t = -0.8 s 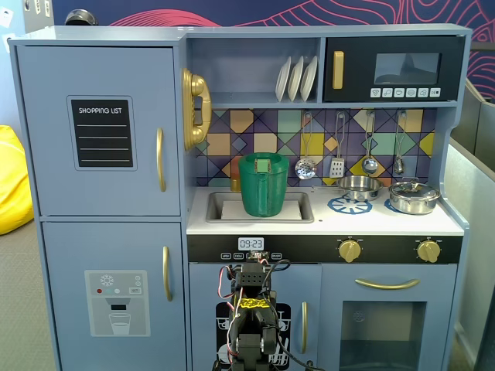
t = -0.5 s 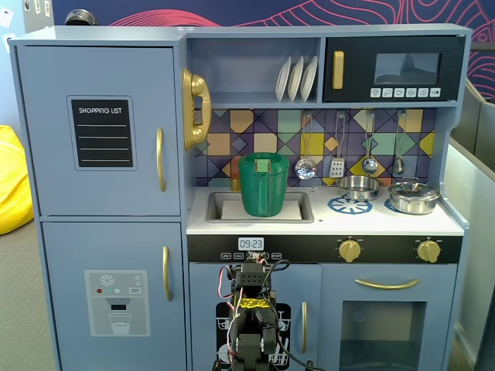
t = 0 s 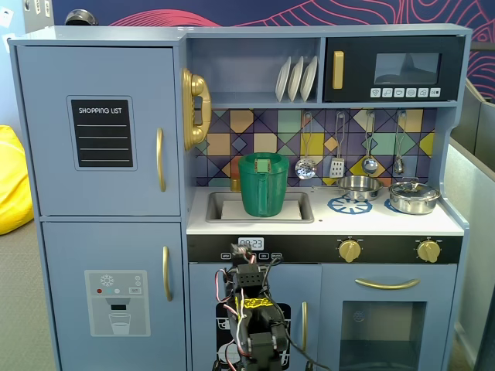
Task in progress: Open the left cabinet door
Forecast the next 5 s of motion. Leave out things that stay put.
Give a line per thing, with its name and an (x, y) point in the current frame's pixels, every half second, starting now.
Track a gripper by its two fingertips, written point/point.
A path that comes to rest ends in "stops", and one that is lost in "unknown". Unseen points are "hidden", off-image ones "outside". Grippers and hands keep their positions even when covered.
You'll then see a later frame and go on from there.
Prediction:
blue cabinet door with shopping list: (102, 130) (102, 130) (102, 130) (101, 131) (95, 137) (94, 138) (94, 138) (86, 143) (69, 148) stops
black robot gripper: (234, 265)/(242, 264) (195, 225)/(209, 221) (155, 184)/(176, 179) (139, 168)/(160, 162) (120, 186)/(141, 175) (157, 194)/(178, 186) (168, 197)/(186, 188) (139, 206)/(157, 194) (126, 211)/(140, 197) (205, 228)/(215, 223) (247, 260)/(254, 260)

